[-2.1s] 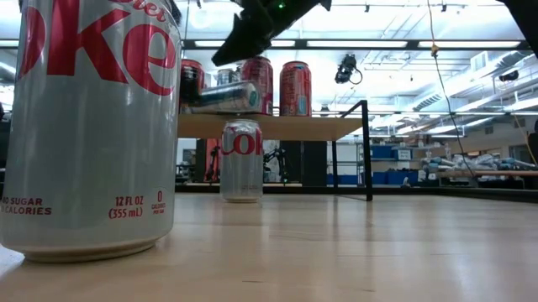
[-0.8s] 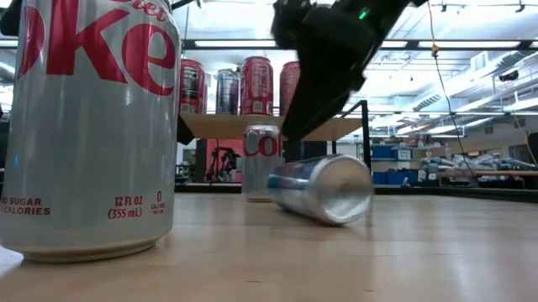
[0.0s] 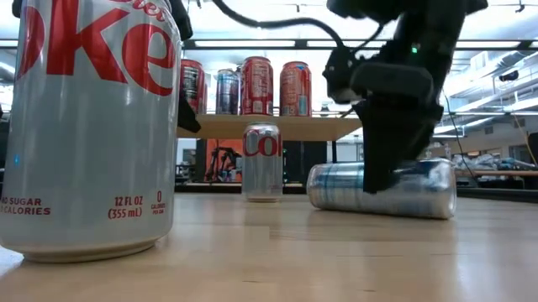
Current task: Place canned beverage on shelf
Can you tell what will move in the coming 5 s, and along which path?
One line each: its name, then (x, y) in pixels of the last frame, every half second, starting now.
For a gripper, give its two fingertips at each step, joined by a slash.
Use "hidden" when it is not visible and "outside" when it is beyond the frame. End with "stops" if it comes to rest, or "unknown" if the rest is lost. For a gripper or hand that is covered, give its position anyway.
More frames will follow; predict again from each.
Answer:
slim silver and blue can: (382, 188) (361, 154) (341, 122) (325, 91) (312, 64) (306, 55) (308, 50) (306, 44) (303, 37) (303, 37) (300, 43)
robot's left gripper: (201, 135)/(195, 126) (210, 126)/(197, 111) (238, 96)/(219, 71) (272, 55)/(255, 27) (283, 36)/outside (289, 33)/outside (286, 32)/outside (280, 39)/(272, 2) (285, 51)/(278, 18) (289, 45)/(287, 22) (290, 48)/(287, 27)
robot's right gripper: (364, 191)/(380, 191) (374, 206)/(378, 204) (327, 131)/(326, 144) (320, 89)/(307, 114) (297, 71)/(290, 92) (292, 61)/(287, 82) (296, 57)/(290, 77) (294, 51)/(290, 70) (291, 44)/(289, 64) (291, 43)/(288, 63) (290, 38)/(288, 64)

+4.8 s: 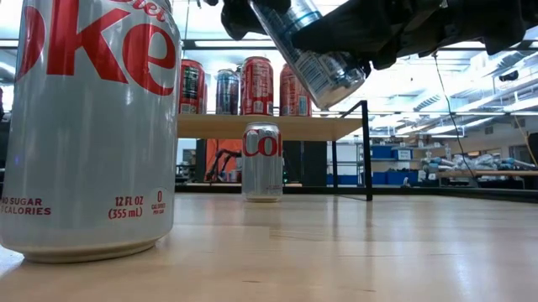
slim silver and blue can: (303, 37) (295, 53) (240, 44) (226, 46) (218, 61) (217, 71) (219, 74) (220, 76) (224, 81) stops
robot's left gripper: (290, 45)/(287, 24) (283, 57)/(281, 39) (239, 45)/(233, 28) (221, 38)/(217, 25) (217, 61)/(214, 52) (217, 66)/(216, 57) (218, 74)/(216, 65) (220, 74)/(218, 65) (224, 79)/(222, 71) (223, 82)/(220, 78) (225, 78)/(224, 73)
robot's right gripper: (290, 42)/(289, 64) (295, 24)/(292, 56) (332, 19)/(321, 56) (319, 49)/(310, 78) (320, 43)/(310, 74) (321, 42)/(310, 74) (320, 39)/(310, 72) (320, 38)/(309, 71) stops

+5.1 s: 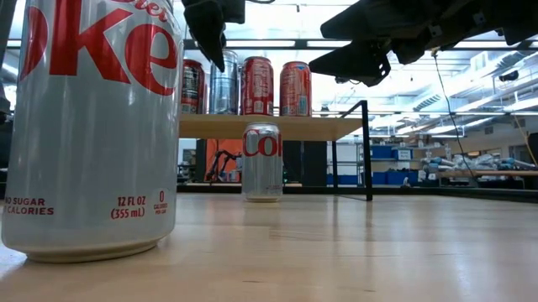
silver Diet Coke can: (262, 162) (262, 162) (262, 162) (262, 162) (262, 162) (262, 162) (261, 162) (255, 162) (251, 162) stops
robot's left gripper: (225, 78)/(223, 73) (229, 53)/(229, 49) (238, 16)/outside (209, 60)/(180, 42) (202, 104)/(186, 101) (214, 150)/(213, 155) (222, 153)/(225, 157) (230, 147)/(233, 148) (229, 147)/(232, 148) (228, 150)/(236, 151) (221, 157)/(220, 163)
robot's right gripper: (319, 35)/(309, 70) (319, 35)/(309, 70) (321, 38)/(311, 72) (305, 92)/(313, 109) (273, 139)/(294, 139) (265, 151)/(285, 153) (266, 159)/(282, 157) (262, 157)/(276, 158) (266, 156)/(280, 157) (257, 143)/(268, 148) (269, 114)/(268, 124)

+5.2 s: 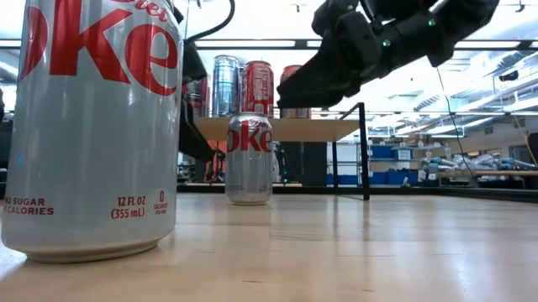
robot's left gripper: (214, 159)/(212, 164) (203, 113)/(203, 104) (208, 91)/(208, 78) (230, 126)/(233, 122) (235, 131)/(236, 121) (235, 132)/(236, 122) (230, 135)/(231, 129) (231, 138)/(235, 134) (223, 144)/(220, 132) (234, 138)/(232, 129) (225, 147)/(225, 144)
robot's right gripper: (276, 91)/(277, 105) (267, 91)/(266, 91) (282, 122)/(278, 114) (291, 135)/(283, 129) (280, 138)/(275, 131) (277, 150)/(270, 140) (280, 153)/(270, 143) (283, 148)/(274, 139) (285, 158)/(281, 147) (283, 151)/(279, 141) (293, 163)/(287, 153)

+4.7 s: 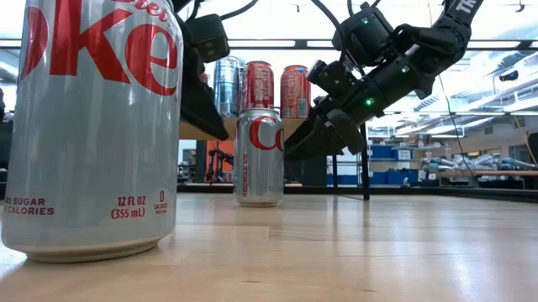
robot's left gripper: (227, 143)/(221, 132) (234, 144)/(235, 143) (232, 141)/(229, 134) (225, 148)/(223, 151) (234, 147)/(229, 146) (216, 149)/(206, 148) (218, 153)/(204, 154) (216, 152)/(199, 157) (219, 141)/(210, 137) (217, 146)/(209, 138) (206, 151)/(202, 142)
robot's right gripper: (286, 157)/(286, 144) (288, 151)/(282, 145) (283, 147)/(287, 137) (286, 150)/(290, 146) (284, 160)/(291, 149) (299, 164)/(302, 153) (304, 152)/(304, 145) (297, 126)/(302, 130) (270, 87)/(276, 96) (238, 93)/(251, 100) (235, 114)/(253, 118)

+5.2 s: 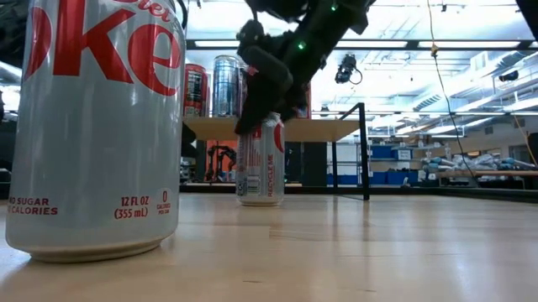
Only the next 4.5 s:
silver Diet Coke can: (261, 159) (272, 158) (291, 158) (291, 158) (292, 158) (304, 143) (322, 112) (327, 90) (332, 68) (335, 76)
robot's left gripper: (199, 157)/(196, 144) (193, 162)/(190, 147) (193, 162)/(189, 149) (209, 147)/(205, 140) (212, 148)/(212, 143) (211, 148)/(209, 142) (208, 149)/(205, 141) (210, 147)/(205, 141) (209, 154)/(202, 143) (201, 155)/(187, 142)
robot's right gripper: (236, 130)/(254, 134) (265, 142)/(260, 146) (295, 154)/(278, 157) (268, 127)/(279, 133) (275, 130)/(287, 137) (301, 121)/(296, 128) (321, 75)/(309, 86) (327, 49)/(319, 64) (327, 42)/(323, 56) (329, 52)/(326, 62)

